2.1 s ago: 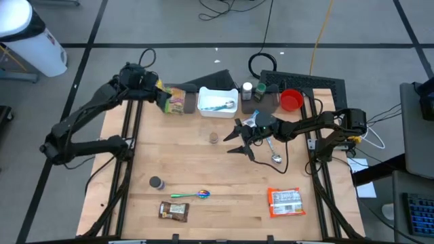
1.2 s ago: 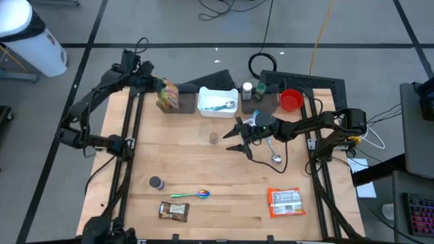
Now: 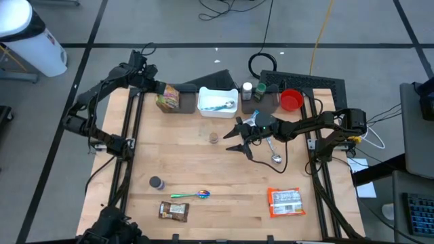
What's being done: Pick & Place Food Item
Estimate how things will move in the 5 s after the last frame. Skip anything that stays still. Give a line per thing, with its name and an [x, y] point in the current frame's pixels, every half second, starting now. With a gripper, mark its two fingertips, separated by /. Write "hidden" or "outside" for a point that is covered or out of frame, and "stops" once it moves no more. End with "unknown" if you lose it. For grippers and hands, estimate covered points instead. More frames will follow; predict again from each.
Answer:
robot's left gripper: [164, 90]/[164, 90] [164, 90]/[164, 90] [164, 84]/[164, 84] [162, 83]/[165, 84] [171, 82]/[173, 85] [187, 114]/[187, 118] [193, 129]/[194, 134] [198, 134]/[199, 140] [206, 136]/[208, 145] [210, 135]/[213, 144] [213, 135]/[216, 145]
robot's right gripper: [226, 149]/[223, 139] [226, 149]/[223, 139] [226, 149]/[223, 139] [226, 150]/[224, 139] [225, 146]/[224, 136] [227, 145]/[226, 134] [226, 142]/[224, 131] [225, 135]/[225, 125] [225, 130]/[226, 120] stops

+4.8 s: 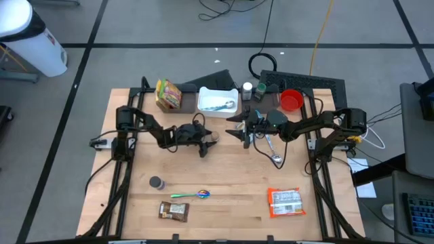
small brown spice jar: [214, 137] [214, 136] [212, 136] [211, 135] [214, 129] [217, 126] [219, 125] [221, 124] stops
robot's left gripper: [213, 135]/[215, 145] [215, 136]/[217, 145] [216, 137]/[217, 144] [210, 133]/[211, 141] [213, 128]/[213, 136] [219, 122]/[218, 131] [220, 121]/[220, 130] [221, 120]/[221, 129] [222, 122]/[221, 130] [222, 121]/[221, 132] [221, 117]/[221, 128]
robot's right gripper: [225, 130]/[226, 120] [226, 129]/[226, 119] [225, 129]/[226, 119] [222, 137]/[222, 126] [218, 135]/[218, 124] [218, 130]/[218, 119] stops

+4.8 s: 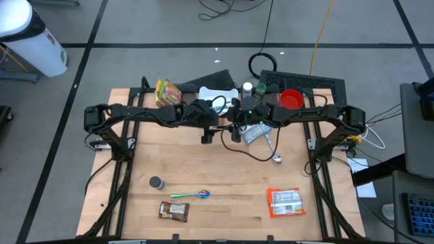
small brown spice jar: [222, 123] [224, 119] [230, 114] [245, 100] [248, 98] [249, 99] [248, 100] [247, 101] [247, 102] stops
robot's left gripper: [221, 118]/[221, 129] [220, 116]/[220, 127] [205, 111]/[205, 122] [202, 125]/[201, 134] [212, 127]/[211, 136] [215, 131]/[213, 141] stops
robot's right gripper: [218, 127]/[218, 119] [219, 125]/[220, 118] [228, 116]/[229, 108] [249, 94]/[253, 87] [252, 98]/[256, 92] [246, 101]/[250, 96] [245, 101]/[249, 96] [243, 102]/[247, 98] [243, 104]/[246, 99] [243, 101]/[247, 96] [246, 105]/[249, 100]

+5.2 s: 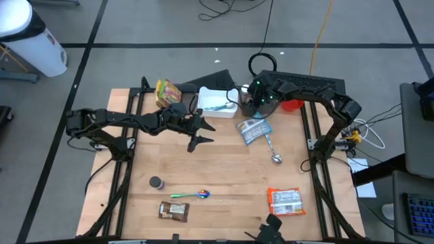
robot's left gripper: [215, 131]/[214, 141] [215, 131]/[214, 141] [215, 131]/[214, 141] [215, 131]/[214, 141] [213, 117]/[213, 127] [213, 120]/[213, 130] [213, 120]/[213, 131] [213, 121]/[213, 131] stops
robot's right gripper: [247, 104]/[250, 99] [245, 105]/[249, 101] [245, 106]/[249, 100] [245, 102]/[250, 96] [253, 95]/[258, 88] [258, 86]/[263, 81] [259, 85]/[265, 80] [257, 87]/[264, 82] [255, 90]/[261, 85] [255, 90]/[260, 86] [254, 92]/[258, 88]

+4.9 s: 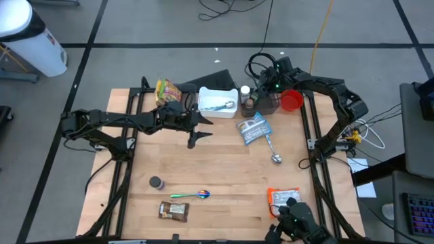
robot's left gripper: [213, 124]/[212, 134] [213, 124]/[212, 134] [213, 125]/[212, 135] [212, 125]/[212, 135] [211, 122]/[211, 132] [207, 132]/[206, 142] [211, 130]/[211, 141] [215, 140]/[214, 151] [216, 141]/[215, 151] [215, 135]/[216, 146] [215, 133]/[216, 144]
robot's right gripper: [255, 90]/[260, 87] [252, 93]/[256, 88] [252, 95]/[256, 89] [253, 98]/[258, 90] [259, 94]/[265, 86] [253, 114]/[259, 106] [260, 135]/[260, 124] [253, 147]/[252, 136] [256, 158]/[256, 147] [275, 164]/[276, 154] [280, 165]/[281, 156]

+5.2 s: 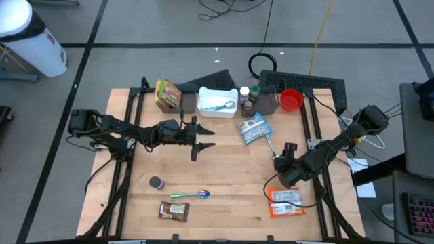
silver spoon: [271, 146] [269, 144] [264, 144] [250, 146] [241, 140] [233, 140] [228, 141] [226, 143] [226, 140] [226, 137] [226, 136]
light blue snack packet: [254, 128] [254, 128] [249, 130] [227, 136] [216, 138] stops
robot's left gripper: [215, 134]/[215, 144] [215, 134]/[215, 144] [215, 134]/[215, 144] [215, 130]/[215, 141] [217, 131]/[217, 141] [225, 130]/[223, 141] [221, 129]/[217, 139] [219, 133]/[215, 143] [220, 131]/[216, 140] [219, 133]/[219, 136] [220, 133]/[219, 134]
robot's right gripper: [279, 163]/[281, 154] [277, 159]/[277, 154] [271, 160]/[271, 160] [260, 160]/[260, 160] [259, 150]/[259, 150] [252, 147]/[252, 147] [248, 148]/[248, 148] [247, 144]/[247, 144] [247, 141]/[247, 141] stops

